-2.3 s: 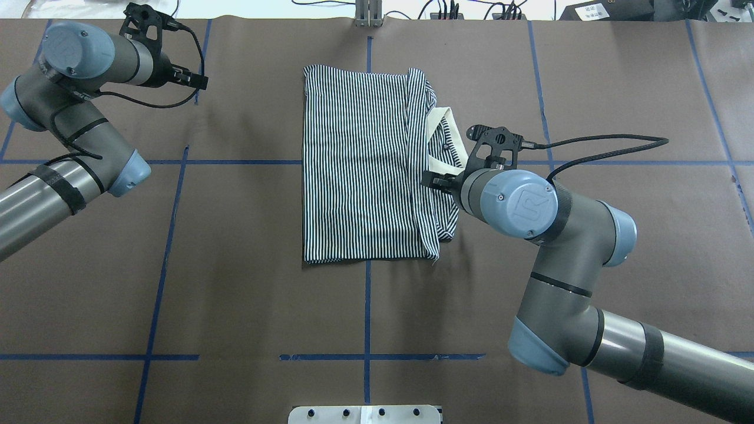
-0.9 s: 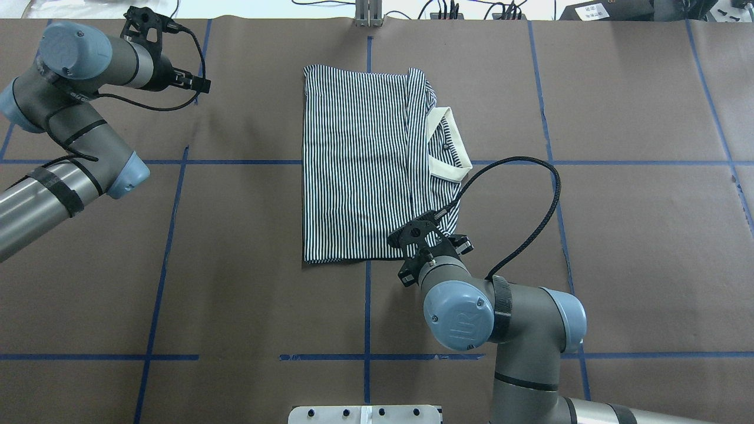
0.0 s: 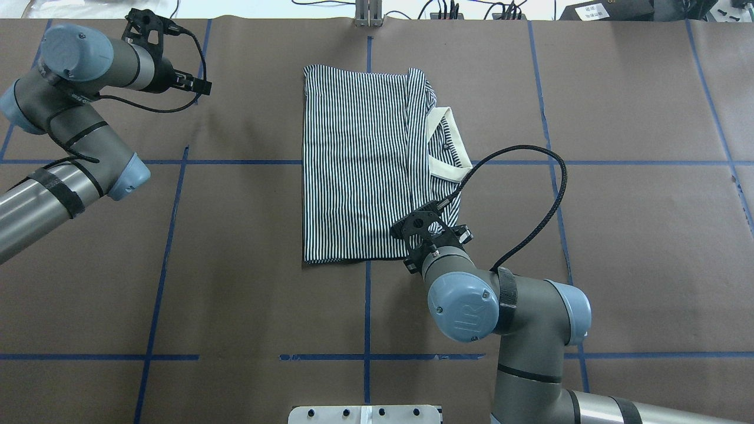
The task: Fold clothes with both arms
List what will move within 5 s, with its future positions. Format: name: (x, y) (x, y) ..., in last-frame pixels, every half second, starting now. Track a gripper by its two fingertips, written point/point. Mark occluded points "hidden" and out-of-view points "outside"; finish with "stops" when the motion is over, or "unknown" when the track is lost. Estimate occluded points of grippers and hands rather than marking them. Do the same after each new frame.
robot's left gripper: (172, 77)/(209, 89) (176, 81)/(213, 93) (178, 83)/(214, 94) (179, 84)/(215, 95) (187, 86)/(223, 97) (215, 116)/(253, 119) (278, 202)/(319, 198) (310, 264)/(338, 254) (314, 270)/(335, 262) stops
robot's right gripper: (431, 236)/(431, 235) (454, 238)/(454, 237) (472, 254)/(473, 254) (459, 258)/(482, 250) (453, 219)/(497, 206) (479, 197)/(522, 187) (493, 194)/(535, 192) stops

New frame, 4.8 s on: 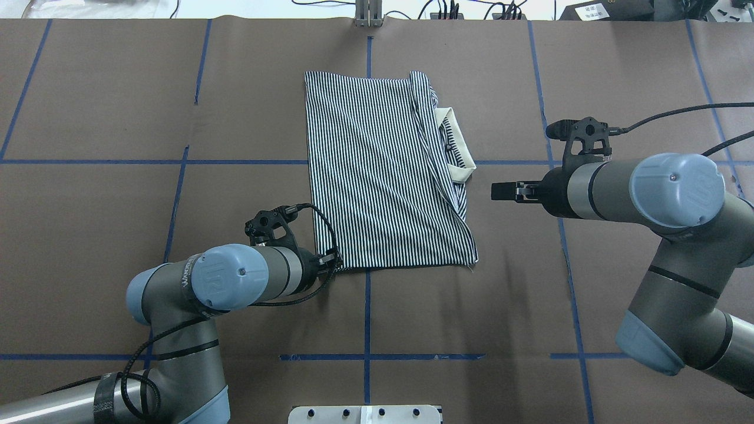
robot's left gripper: (318, 270)/(337, 262) (318, 270)/(337, 262) (323, 266)/(334, 262) (327, 261)/(328, 261) stops
robot's right gripper: (493, 192)/(536, 193) (493, 192)/(536, 193) (493, 192)/(536, 193) (493, 191)/(535, 194) (466, 194)/(506, 209) (420, 215)/(453, 235) (409, 216)/(444, 237) (414, 217)/(450, 236) (414, 217)/(448, 235) (417, 218)/(449, 235) (420, 223)/(451, 239)

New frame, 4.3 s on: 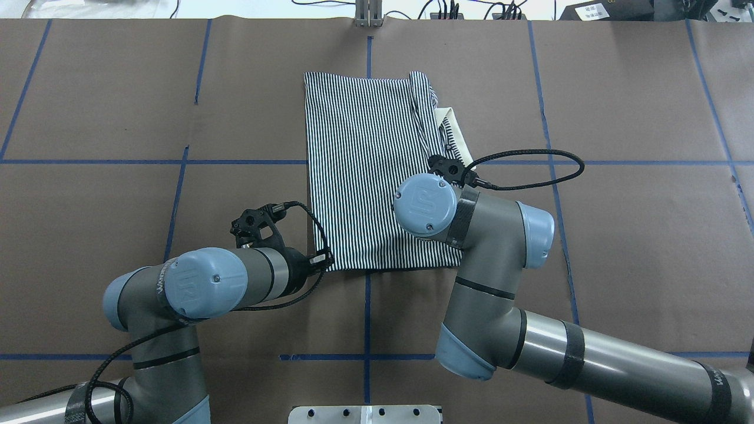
striped shirt with white collar: (385, 173) (385, 173) (385, 173) (385, 174) (383, 175) (380, 177) (370, 217) (370, 222) (372, 212) (370, 205) (369, 201)
robot's left gripper: (323, 264)/(323, 264) (323, 264)/(324, 264) (323, 264)/(324, 264) (323, 264)/(324, 264) (325, 264)/(326, 264) (324, 264)/(325, 263) (302, 274)/(303, 274) (296, 282)/(297, 282) (307, 220)/(308, 220) (317, 163)/(318, 163) (318, 136)/(319, 136)
robot's right gripper: (415, 217)/(447, 235) (419, 221)/(450, 237) (422, 225)/(452, 240) (428, 227)/(445, 236) (433, 228)/(436, 229) (422, 221)/(425, 222) (415, 251)/(418, 252) (414, 266)/(417, 267) (421, 218)/(423, 220) (407, 185)/(410, 187) (405, 175)/(407, 176)

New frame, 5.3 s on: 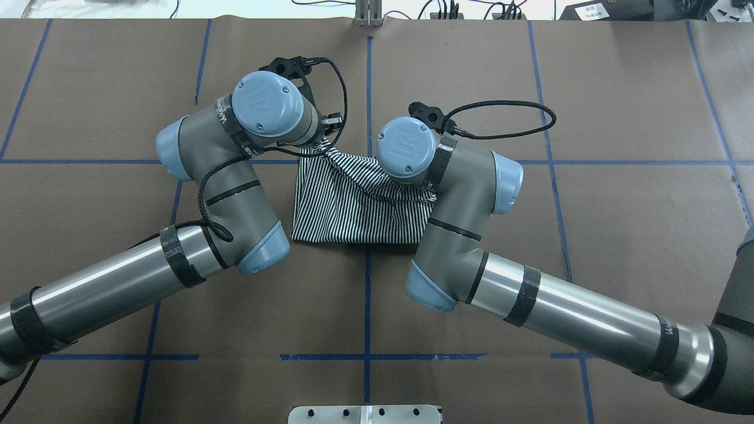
striped shirt with white collar: (369, 198) (368, 196) (367, 195) (371, 190) (383, 179) (395, 168) (400, 162) stops
robot's left gripper: (319, 135)/(320, 135) (308, 134)/(325, 132) (257, 119)/(298, 123) (248, 117)/(289, 121) (248, 117)/(288, 121) (249, 117)/(290, 120) (250, 118)/(291, 120) (261, 128)/(303, 127) (313, 142)/(355, 138) (330, 143)/(370, 138) (322, 140)/(362, 135)
robot's right gripper: (407, 173)/(409, 174) (399, 158)/(415, 165) (375, 150)/(415, 164) (358, 199)/(400, 205) (376, 195)/(417, 197) (417, 143)/(456, 142) (426, 109)/(466, 109) (428, 77)/(469, 80) (443, 75)/(485, 78) (450, 78)/(492, 82) (454, 80)/(496, 84)

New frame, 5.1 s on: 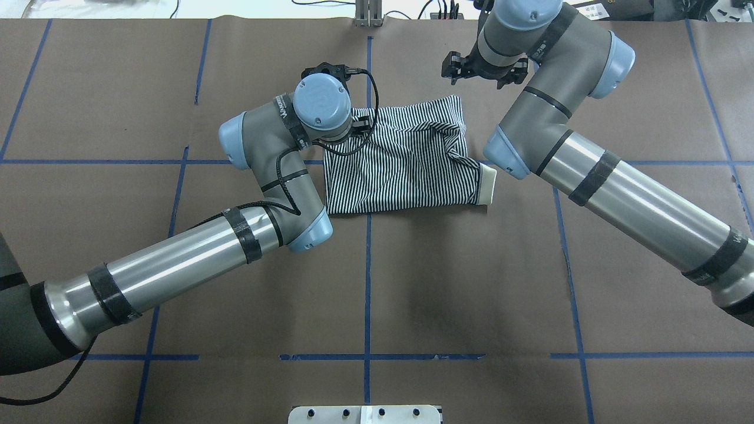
robot's left gripper: (319, 136)/(358, 132) (295, 114)/(333, 111) (285, 99)/(325, 98) (263, 105)/(305, 109) (151, 83)/(197, 100) (5, 86)/(53, 112) outside outside outside stops
robot's right gripper: (454, 81)/(496, 85) (457, 84)/(499, 88) (459, 91)/(502, 94) (458, 114)/(503, 118) (580, 107)/(629, 102) outside outside outside outside outside outside

